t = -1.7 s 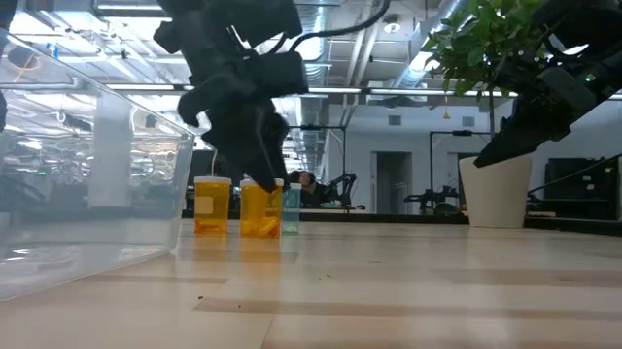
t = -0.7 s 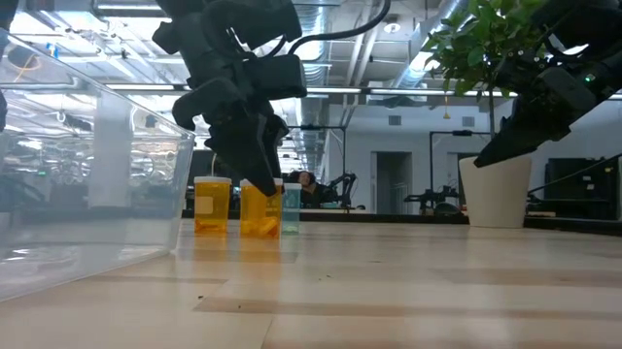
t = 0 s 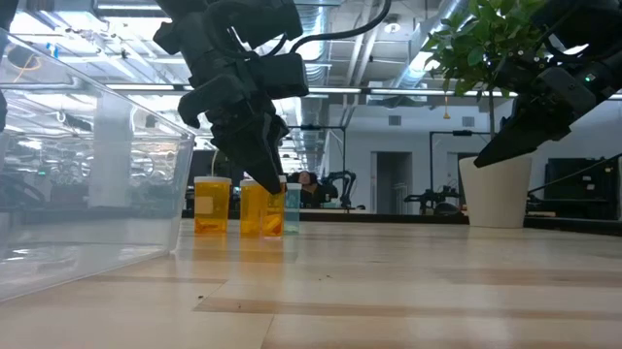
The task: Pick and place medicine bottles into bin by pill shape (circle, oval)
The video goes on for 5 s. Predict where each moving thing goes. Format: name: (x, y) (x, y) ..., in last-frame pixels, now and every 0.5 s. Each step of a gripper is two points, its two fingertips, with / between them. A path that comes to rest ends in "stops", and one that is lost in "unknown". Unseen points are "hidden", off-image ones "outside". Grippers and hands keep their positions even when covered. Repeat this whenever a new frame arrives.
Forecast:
slim amber pill bottle: (274, 207) (262, 138) (242, 80) hidden hidden hidden hidden hidden hidden hidden hidden
robot's left gripper: (283, 192)/(278, 192) (313, 134)/(309, 130) (232, 48)/(222, 31) outside outside outside outside outside outside outside outside
robot's right gripper: (483, 156)/(478, 163) (484, 158)/(479, 164) (484, 157)/(479, 164) (483, 157)/(479, 164) (483, 157)/(479, 164) (483, 157)/(479, 164) (483, 156)/(479, 164) (489, 170)/(486, 177) stops

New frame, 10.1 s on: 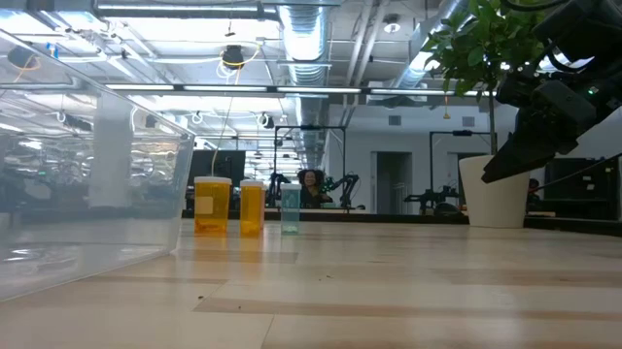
robot's left gripper: outside outside outside outside (130, 27)/(119, 4) (202, 48)/(211, 38) (227, 94)/(237, 90) (226, 146)/(236, 151) (221, 159)/(230, 164) stops

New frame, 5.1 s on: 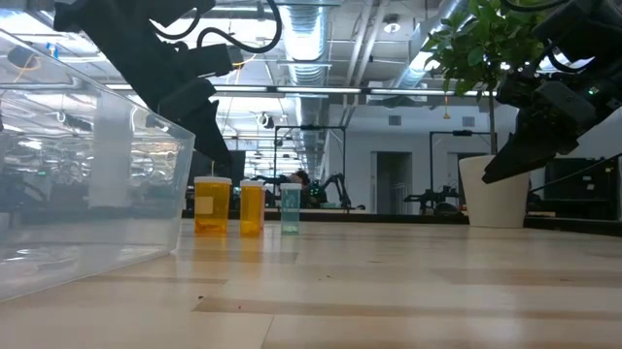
wide amber pill bottle with label: (212, 205) (212, 205) (212, 205) (212, 205) (212, 205) (212, 205) (212, 205) (212, 205) (212, 205) (213, 203) (229, 136)
robot's left gripper: (221, 159)/(230, 164) (221, 159)/(229, 165) (221, 160)/(230, 165) (221, 159)/(230, 165) (217, 162)/(225, 169) (217, 162)/(224, 169) (219, 167)/(226, 174) (223, 178)/(228, 184) (221, 185)/(225, 192) (223, 185)/(225, 189) (239, 123)/(241, 124)

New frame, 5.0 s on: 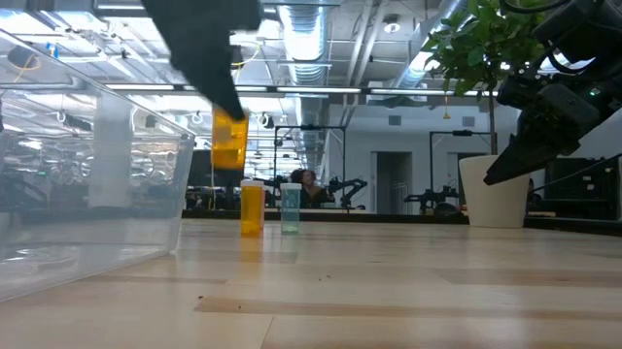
wide amber pill bottle with label: (229, 136) (168, 40) hidden hidden hidden hidden hidden hidden hidden hidden hidden
robot's left gripper: (239, 123)/(241, 124) (191, 36)/(187, 18) outside outside outside outside outside outside outside outside outside

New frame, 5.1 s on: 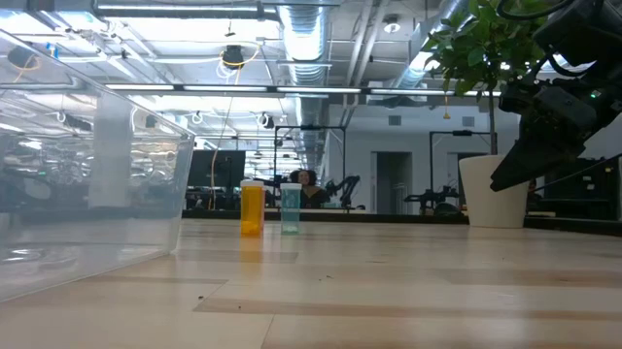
robot's left gripper: outside (185, 6)/(182, 9) (293, 88)/(299, 93) (271, 135)/(275, 133) (259, 168)/(261, 171) (254, 180)/(256, 182) (255, 180)/(257, 182) (255, 179)/(257, 182) (255, 179)/(257, 182) (256, 179)/(257, 182) (260, 176)/(262, 179)

